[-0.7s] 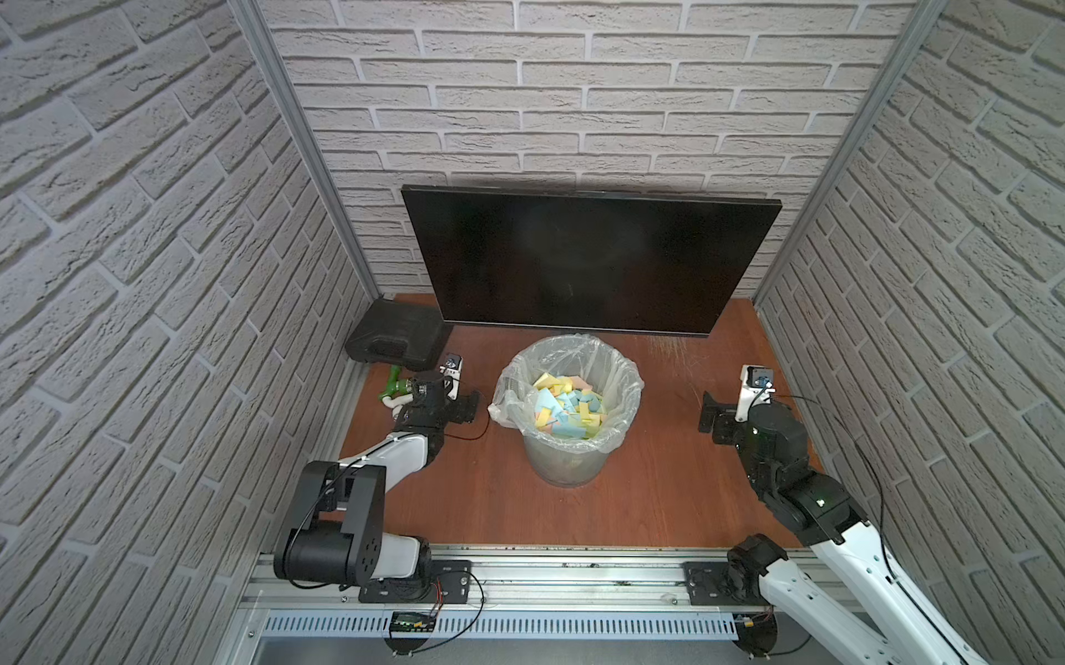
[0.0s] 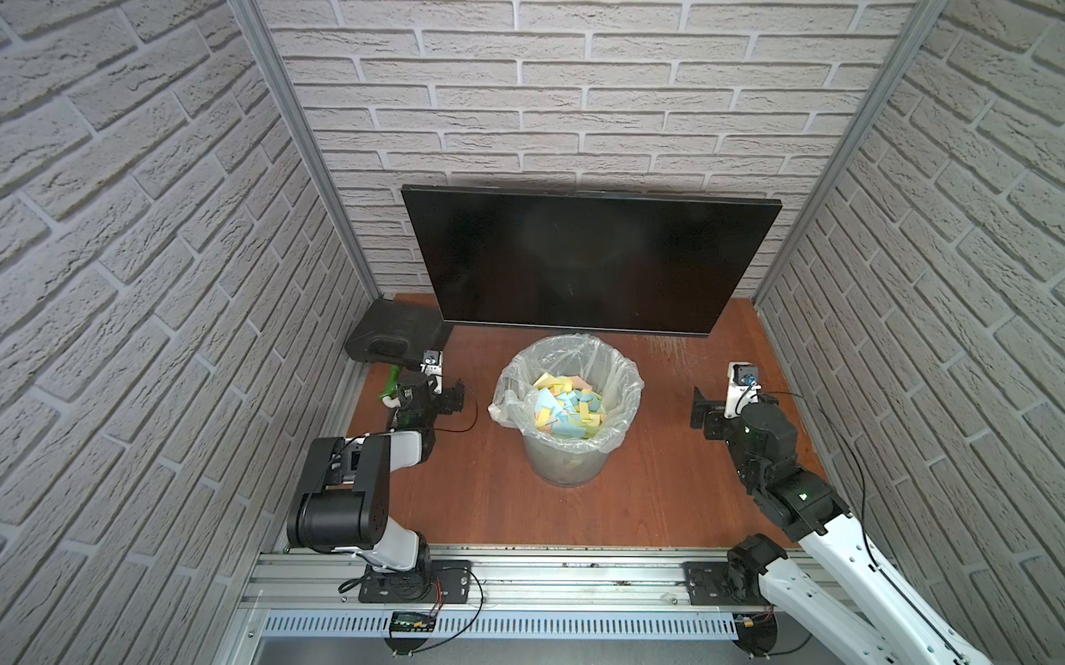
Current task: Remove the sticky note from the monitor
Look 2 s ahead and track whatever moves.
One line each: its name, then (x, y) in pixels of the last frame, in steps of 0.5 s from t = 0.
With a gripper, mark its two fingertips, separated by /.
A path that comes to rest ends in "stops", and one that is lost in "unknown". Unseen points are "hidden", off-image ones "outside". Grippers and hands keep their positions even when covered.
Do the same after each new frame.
right gripper: (696, 389)/(739, 392) (695, 389)/(734, 390) (688, 388)/(724, 388) (678, 385)/(712, 387) (674, 384)/(709, 386)

